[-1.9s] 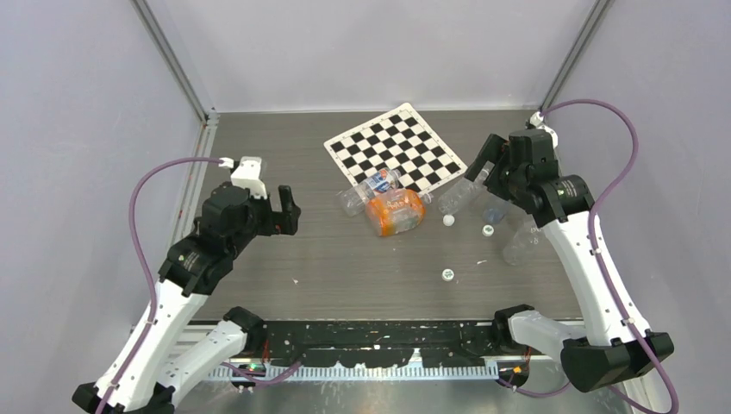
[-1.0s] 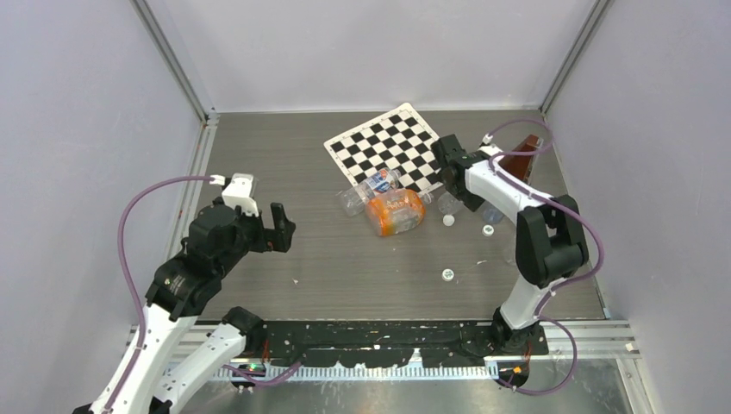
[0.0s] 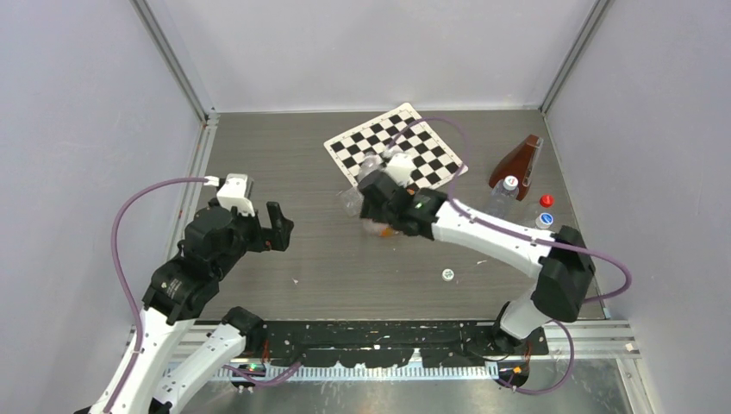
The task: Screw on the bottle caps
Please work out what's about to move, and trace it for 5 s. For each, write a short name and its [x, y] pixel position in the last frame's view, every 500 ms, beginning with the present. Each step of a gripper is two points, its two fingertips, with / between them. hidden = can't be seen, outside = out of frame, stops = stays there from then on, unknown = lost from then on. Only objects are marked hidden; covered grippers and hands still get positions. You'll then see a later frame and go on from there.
clear plastic bottle: [372, 197] [345, 261] stops
white and blue bottle cap: hidden [449, 220] hidden [449, 220] [446, 220] [421, 207] [396, 194] [375, 191] [368, 193] [367, 191] [378, 222]
robot's left gripper: [255, 218]/[292, 221] [251, 218]/[289, 220] [258, 221]/[295, 223] [269, 222]/[304, 223] [272, 224]/[306, 224] [298, 216]/[327, 222] [341, 182]/[359, 196] [371, 183]/[380, 217] [372, 186]/[376, 202] [370, 188]/[375, 198] [384, 236]/[393, 241]
robot's right gripper: [367, 207]/[384, 209] [336, 276]/[361, 269] [379, 217]/[406, 217] [456, 218]/[467, 222] [451, 218]/[454, 220] [439, 213]/[439, 213] [407, 180]/[407, 180] [374, 192]/[374, 192] [369, 193]/[369, 193] [382, 188]/[393, 197] [437, 197]/[467, 207]

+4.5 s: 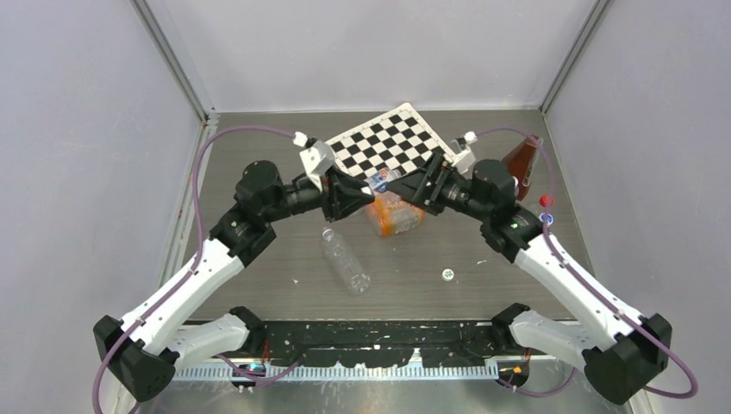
clear plastic bottle: [345, 261] [345, 261] [345, 261] [345, 261] [345, 261] [339, 257] [331, 252] [309, 237] [298, 232] [301, 232] [315, 242]
white and blue bottle cap: [367, 191] [379, 225] [391, 260] [394, 268] [394, 268] [394, 268] [394, 268] [394, 268] [398, 270] [373, 237] hidden
robot's left gripper: [370, 187]/[375, 197] [385, 241]/[394, 246] [388, 260]/[404, 270] [351, 228]/[387, 234] [320, 258]/[354, 247] [322, 269]/[352, 256] [322, 260]/[340, 254] [301, 245]/[321, 243] [290, 237]/[310, 242] [290, 239]/[308, 251] [300, 244]/[315, 261]
robot's right gripper: [388, 186]/[401, 196] [439, 199]/[469, 208] [446, 203]/[477, 212] [439, 213]/[473, 217] [405, 257]/[436, 251] [397, 261]/[424, 254] [389, 265]/[411, 259] [389, 270]/[406, 264] [393, 269]/[402, 266] [368, 232]/[378, 229] [357, 225]/[365, 220]

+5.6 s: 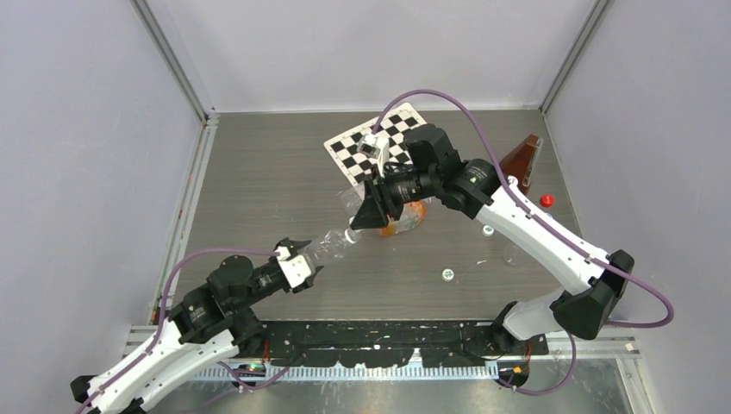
clear plastic bottle: [326, 248] [330, 246] [335, 246] [342, 248] [347, 241] [351, 228] [352, 220] [348, 213] [336, 221] [319, 239] [318, 245]
white and blue bottle cap: [353, 234] [355, 231] [359, 231] [366, 233] [368, 229] [368, 217] [368, 208] [364, 202] [347, 247] [334, 256] [343, 254]
robot's left gripper: [313, 243]/[324, 264] [319, 240]/[331, 261] [324, 242]/[335, 263] [334, 248]/[344, 268] [336, 241]/[347, 260] [335, 224]/[347, 241] [334, 219]/[348, 235] [335, 214]/[351, 229] [326, 226]/[342, 240] [309, 242]/[327, 248] [309, 255]/[327, 256]
robot's right gripper: [354, 224]/[357, 218] [358, 225]/[360, 220] [360, 228]/[362, 223] [368, 235]/[370, 228] [365, 228]/[369, 223] [366, 214]/[374, 213] [366, 203]/[375, 206] [361, 198]/[388, 207] [386, 196]/[412, 186] [388, 238]/[417, 231] [379, 245]/[407, 238]

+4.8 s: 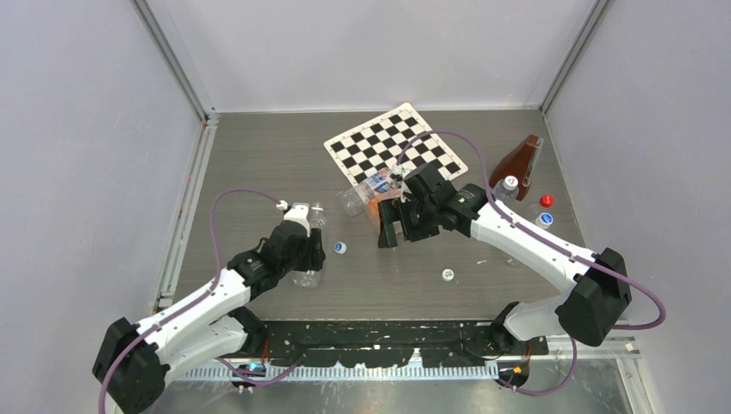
clear plastic bottle: [311, 247] [330, 242] [326, 238] [285, 228] [266, 222] [279, 225] [306, 233] [332, 238] [346, 240] [349, 239] [350, 225]
white and blue bottle cap: [340, 247] [348, 267] [352, 270] [352, 270] [352, 270] [352, 271] hidden hidden [376, 229] [374, 228] [368, 214]
robot's left gripper: [304, 253]/[322, 254] [325, 250]/[342, 250] [320, 246]/[337, 245] [270, 228]/[290, 230] [259, 229]/[280, 234] [270, 232]/[289, 243] [304, 236]/[316, 256] [330, 239]/[335, 261] [340, 237]/[343, 259] [345, 238]/[349, 259] [348, 224]/[356, 244]
robot's right gripper: [381, 245]/[409, 237] [377, 248]/[404, 241] [369, 262]/[395, 250] [349, 269]/[365, 258] [347, 274]/[358, 266] [352, 272]/[361, 265] [383, 212]/[392, 204] [387, 235]/[388, 221] [376, 236]/[375, 221] [375, 237]/[373, 223] [367, 219]/[368, 206]

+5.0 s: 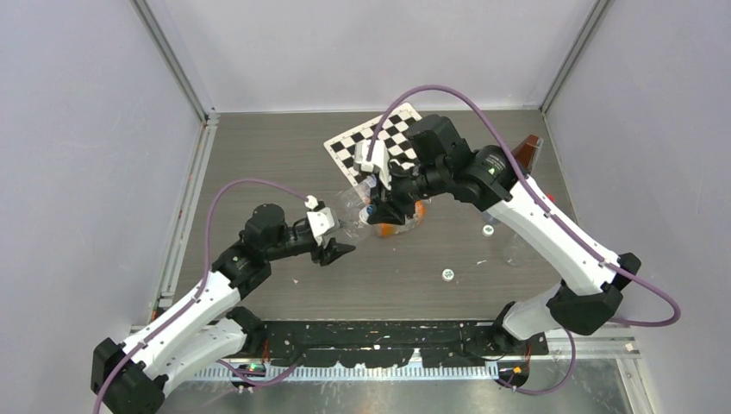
clear plastic bottle: [349, 225] [355, 218] [362, 218] [357, 220] [353, 226] [361, 238] [363, 239] [367, 231] [366, 220] [358, 216] [365, 239]
white and blue bottle cap: [368, 214] hidden [379, 206] [369, 202] [363, 200] [373, 211] [376, 212] hidden hidden [379, 198] [388, 221]
robot's left gripper: [349, 226]/[356, 246] [348, 216]/[360, 232] [352, 212]/[365, 227] [354, 208]/[370, 222] [347, 226]/[358, 241] [364, 237]/[367, 255] [368, 238]/[369, 257] [363, 226]/[369, 244] [350, 218]/[362, 233] [348, 218]/[357, 235] [364, 241]/[365, 261]
robot's right gripper: [368, 221]/[369, 208] [360, 206]/[368, 199] [372, 212]/[384, 211] [350, 188]/[383, 188] [381, 196]/[402, 175] [383, 223]/[383, 198] [378, 218]/[377, 207] [376, 208]/[379, 199] [381, 210]/[391, 211] [392, 214]/[401, 190] [390, 232]/[386, 210]

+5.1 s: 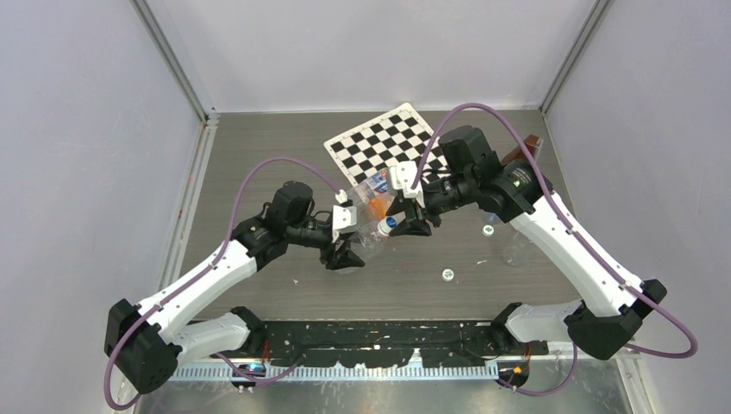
clear plastic bottle: [365, 242] [364, 240] [358, 228] [351, 216] [360, 233] [364, 242] [362, 239] [360, 236] [361, 240] [363, 243] [359, 235]
white and blue bottle cap: [388, 224] [383, 222] [376, 212] [370, 202] [381, 219] [387, 228] [385, 227] [383, 225] [384, 229] [387, 233] [378, 223]
robot's left gripper: [364, 243]/[365, 262] [363, 245]/[363, 264] [348, 223]/[358, 241] [337, 214]/[347, 232] [356, 243]/[358, 262] [360, 244]/[361, 264] [345, 222]/[353, 241] [335, 215]/[344, 233] [351, 239]/[353, 258] [356, 242]/[356, 261] [350, 233]/[353, 252]
robot's right gripper: [390, 232]/[387, 214] [387, 232]/[384, 219] [379, 216]/[388, 216] [383, 214]/[394, 194] [389, 233]/[384, 207] [388, 233]/[385, 224] [378, 212]/[385, 207] [372, 208]/[388, 199] [391, 236]/[387, 209] [389, 238]/[385, 223] [379, 225]/[381, 216]

